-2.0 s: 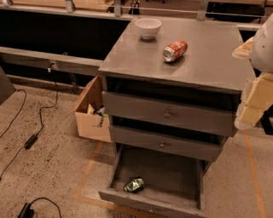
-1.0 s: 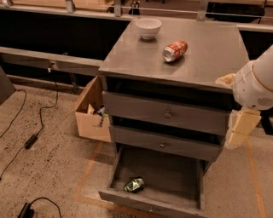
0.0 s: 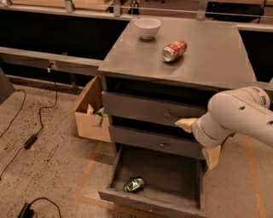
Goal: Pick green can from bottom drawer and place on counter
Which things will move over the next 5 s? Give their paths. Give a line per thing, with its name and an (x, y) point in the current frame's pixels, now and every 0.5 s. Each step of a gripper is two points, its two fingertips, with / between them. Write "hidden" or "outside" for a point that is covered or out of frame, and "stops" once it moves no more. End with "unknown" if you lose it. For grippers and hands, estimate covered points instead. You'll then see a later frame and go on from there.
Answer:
robot gripper with yellow fingers: (175, 123)/(211, 169) (173, 127)/(208, 172) (166, 137)/(200, 181) (157, 149)/(190, 189) (149, 158)/(181, 195) (144, 163)/(175, 197) (144, 163)/(174, 196) (140, 161)/(169, 191) (134, 160)/(161, 187) (128, 161)/(153, 187) (125, 163)/(146, 189)

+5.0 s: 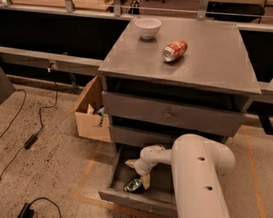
green can: (134, 185) (134, 185) (134, 185) (133, 183) (138, 180) (150, 167) (157, 166) (160, 178) (164, 181) (167, 181) (169, 172)
robot gripper with yellow fingers: (125, 163)/(146, 189) (125, 165)/(143, 191) (126, 169)/(141, 191) (130, 176)/(138, 188) (136, 173)/(144, 185) (148, 159)/(156, 172) (156, 158)/(163, 174) (159, 168)/(165, 186) (164, 170)/(168, 191) (168, 169)/(170, 191) (170, 161)/(171, 183)

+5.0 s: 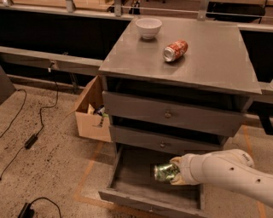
green can: (169, 172) (191, 150) (202, 127) (209, 103) (215, 79) (215, 66) (209, 59) (205, 56) (202, 54) (201, 57) (201, 59)
robot gripper with yellow fingers: (170, 161)/(171, 183) (193, 139)/(192, 162) (203, 116)/(204, 139) (208, 92)/(212, 115) (212, 68)/(219, 91) (213, 54)/(218, 76) (208, 48)/(213, 69) (204, 46)/(209, 66) (200, 43)/(206, 63) (214, 37)/(218, 69) (228, 30)/(230, 74)

